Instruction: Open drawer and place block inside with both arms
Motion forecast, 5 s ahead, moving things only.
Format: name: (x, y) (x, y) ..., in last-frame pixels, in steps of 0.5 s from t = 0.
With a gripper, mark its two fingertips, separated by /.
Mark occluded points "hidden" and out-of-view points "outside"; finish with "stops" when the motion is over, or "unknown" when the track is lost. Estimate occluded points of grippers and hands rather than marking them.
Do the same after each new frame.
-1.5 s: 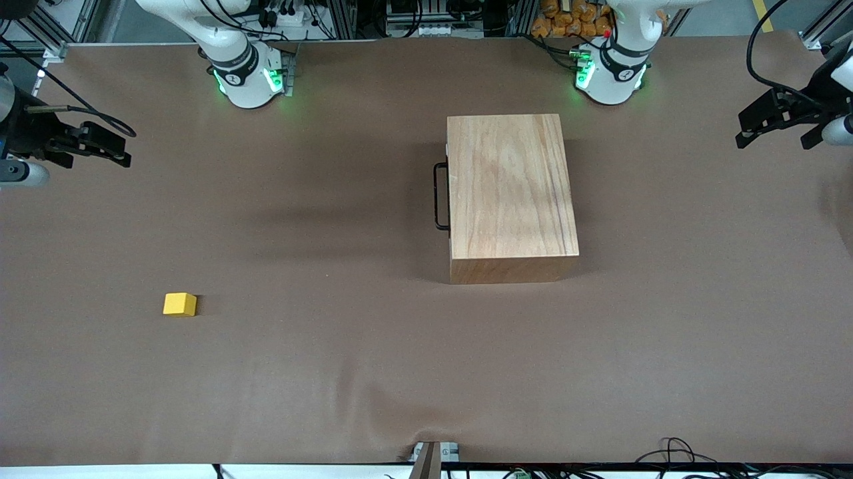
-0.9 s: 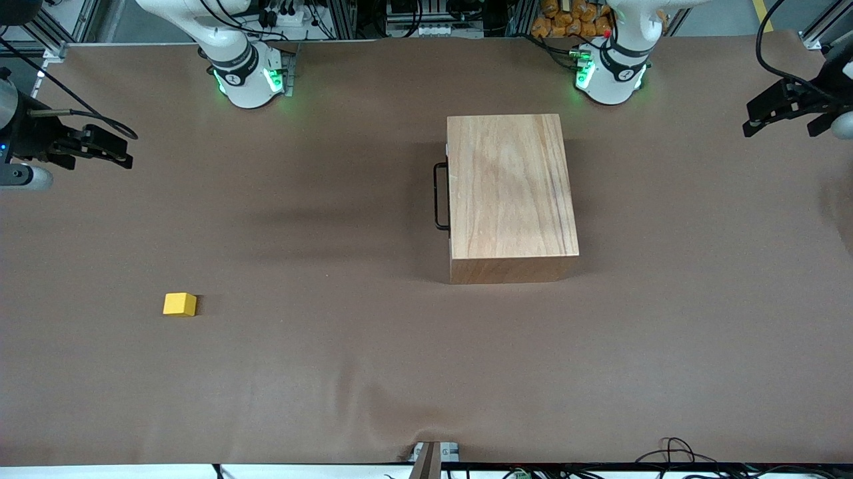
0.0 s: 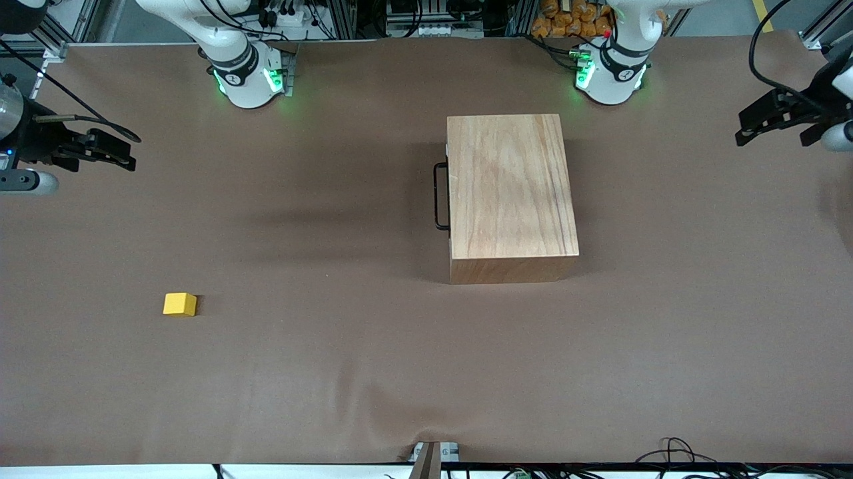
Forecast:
robot's left gripper: (738, 142)/(798, 141) (636, 165)/(694, 169) (462, 155)/(514, 151) (385, 152)/(431, 149) (368, 178)/(406, 172) (385, 193)/(421, 186) (395, 197)/(430, 191) (401, 195)/(436, 192) (404, 196)/(438, 193) (402, 198)/(435, 196) (392, 199)/(427, 198)
robot's right gripper: (81, 167)/(133, 165) (84, 171)/(136, 170) (94, 188)/(144, 187) (96, 191)/(145, 191) stops

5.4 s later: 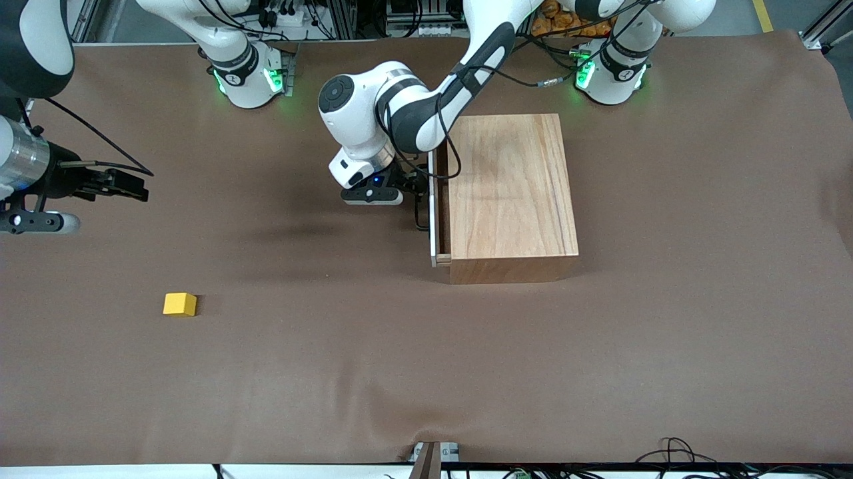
wooden drawer with black handle: (489, 198) (485, 198) (476, 199) (468, 199) (459, 200) (449, 200) (439, 201) stops
robot's left gripper: (383, 197)/(417, 197) (379, 198)/(414, 199) (371, 199)/(406, 200) (361, 200)/(397, 202) (350, 199)/(386, 202) (339, 200)/(376, 204) (330, 203)/(367, 206) (318, 194)/(357, 198) (354, 163)/(401, 162) (528, 168)/(585, 160) (771, 148)/(836, 142)
robot's right gripper: (97, 196)/(145, 196) (97, 194)/(146, 194) (97, 194)/(146, 194) (98, 194)/(146, 194) (98, 193)/(146, 193) (98, 193)/(146, 193) (92, 204)/(141, 202) (110, 249)/(150, 251) (130, 297)/(167, 294) (156, 298)/(191, 295) (161, 300)/(192, 298)

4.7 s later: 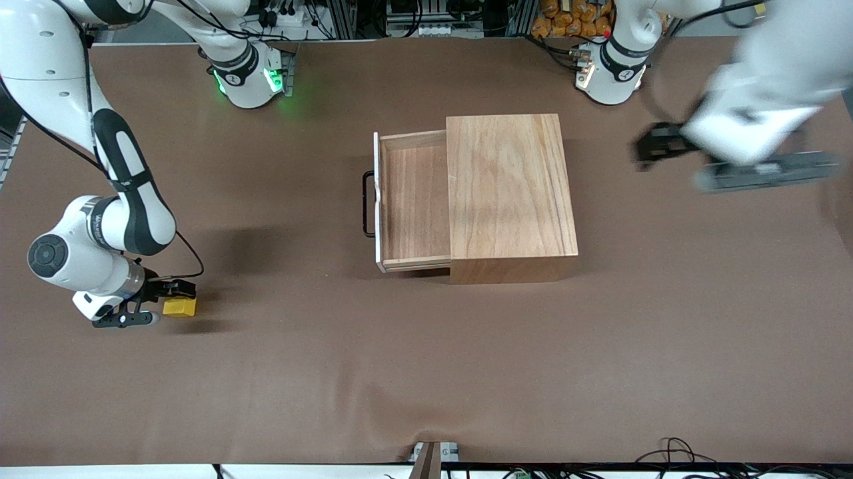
yellow block: (180, 305) (178, 306) (173, 307) (183, 291) (239, 261) (311, 239) hidden hidden (421, 202) stops
robot's left gripper: (645, 165)/(707, 158) (812, 148)/outside (822, 132)/outside (799, 127)/outside (768, 130)/(825, 121) (760, 129)/(817, 121) (752, 138)/(810, 130) (754, 144)/(812, 136) (742, 146)/(800, 140) stops
robot's right gripper: (157, 298)/(191, 295) (164, 304)/(188, 302) (161, 311)/(182, 309) (161, 297)/(184, 291) (214, 263)/(238, 252) (302, 240)/(326, 233) (373, 210)/(398, 207) (401, 205)/(424, 206) (406, 197)/(440, 199) (364, 212)/(404, 221) (213, 214)/(262, 214)

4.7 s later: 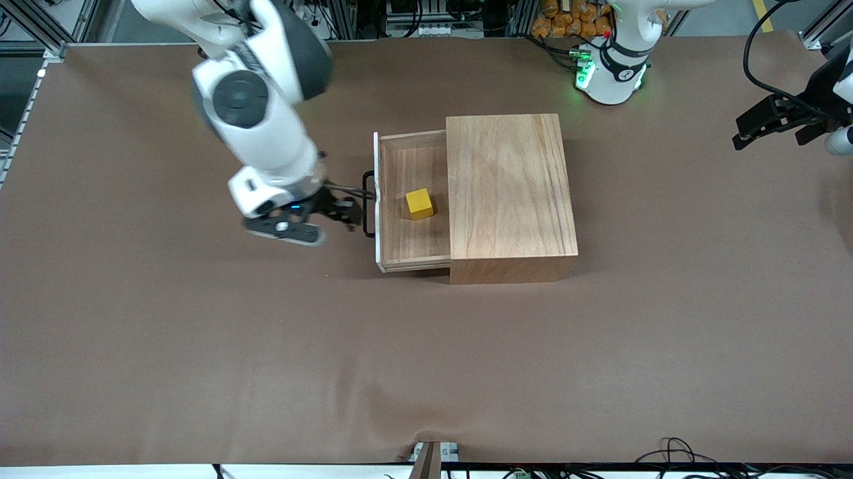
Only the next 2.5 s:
robot's right gripper: (307, 218)/(350, 226) (152, 209)/(203, 205) (67, 156)/(118, 153) (62, 149)/(115, 145) (47, 142)/(100, 139) (39, 141)/(94, 139)

